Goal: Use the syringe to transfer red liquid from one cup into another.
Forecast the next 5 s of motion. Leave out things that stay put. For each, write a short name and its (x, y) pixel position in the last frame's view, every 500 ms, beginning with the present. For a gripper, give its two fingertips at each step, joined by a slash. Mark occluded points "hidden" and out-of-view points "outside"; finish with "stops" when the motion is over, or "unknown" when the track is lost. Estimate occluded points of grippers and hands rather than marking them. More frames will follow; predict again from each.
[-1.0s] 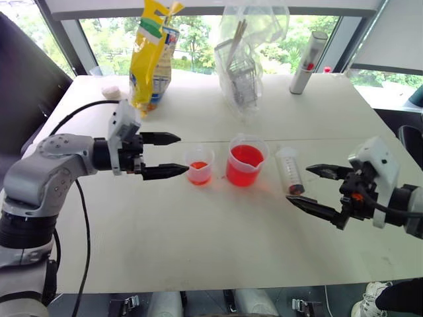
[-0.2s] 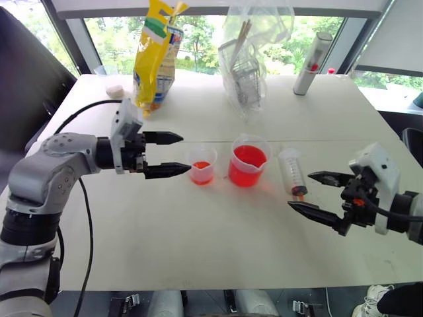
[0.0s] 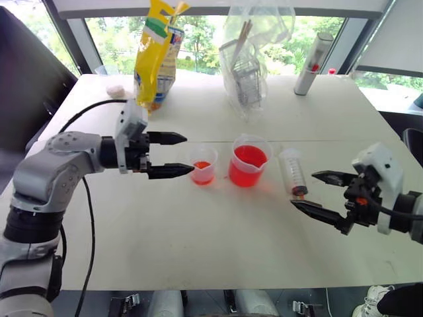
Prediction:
clear plastic syringe: (293, 172) (293, 172) (293, 172) (303, 162) (295, 113) (265, 99) (256, 115) (250, 128) (251, 126) (253, 125) (253, 122)
left gripper: (188, 139)/(195, 168) (200, 137)/(207, 166) (201, 142)/(209, 171) (200, 137)/(209, 166) (204, 115)/(213, 144) (217, 97)/(223, 126) (236, 93)/(243, 119) (254, 93)/(260, 107) (257, 90)/(263, 98) (260, 87)/(265, 93) (260, 83)/(266, 89)
right gripper: (290, 201)/(311, 174) (300, 160)/(324, 151) (283, 171)/(301, 160) (289, 164)/(299, 152) (280, 121)/(301, 113) (247, 104)/(273, 97) (241, 119)/(264, 113) (236, 131)/(257, 126) (238, 130)/(260, 124) stops

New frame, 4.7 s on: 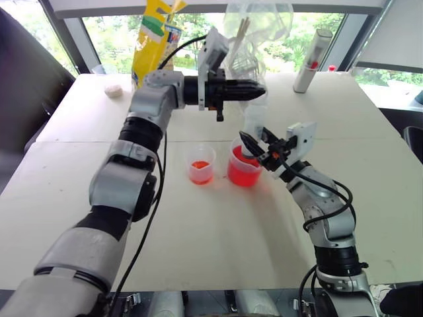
clear plastic syringe: (253, 124) (253, 122) (243, 110) (227, 91) (211, 72) (198, 92) (197, 104) (196, 116) (196, 123) (197, 124) (201, 112)
left gripper: (260, 85)/(266, 91) (260, 81)/(265, 87) (242, 80)/(249, 90) (212, 80)/(222, 96) (182, 81)/(194, 103) (179, 80)/(189, 100) (189, 81)/(195, 94) (199, 82)/(202, 88) (201, 89)/(203, 94) (197, 92)/(204, 101) (176, 76)/(188, 95)
right gripper: (239, 131)/(261, 126) (239, 131)/(261, 126) (228, 122)/(251, 116) (211, 106)/(233, 99) (193, 90)/(216, 81) (183, 110)/(206, 99) (184, 120)/(205, 110) (184, 131)/(204, 121) (183, 134)/(203, 123) (184, 133)/(204, 123) (187, 120)/(208, 112)

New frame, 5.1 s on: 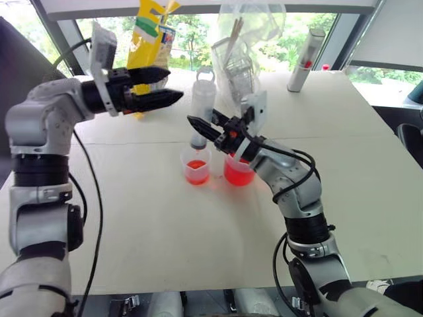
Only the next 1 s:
clear plastic syringe: (202, 109) (245, 136) (287, 164)
left gripper: (171, 72)/(184, 94) (179, 100)/(190, 124) (187, 128)/(196, 155)
right gripper: (187, 117)/(209, 109) (230, 139)/(248, 131) (272, 161)/(287, 153)

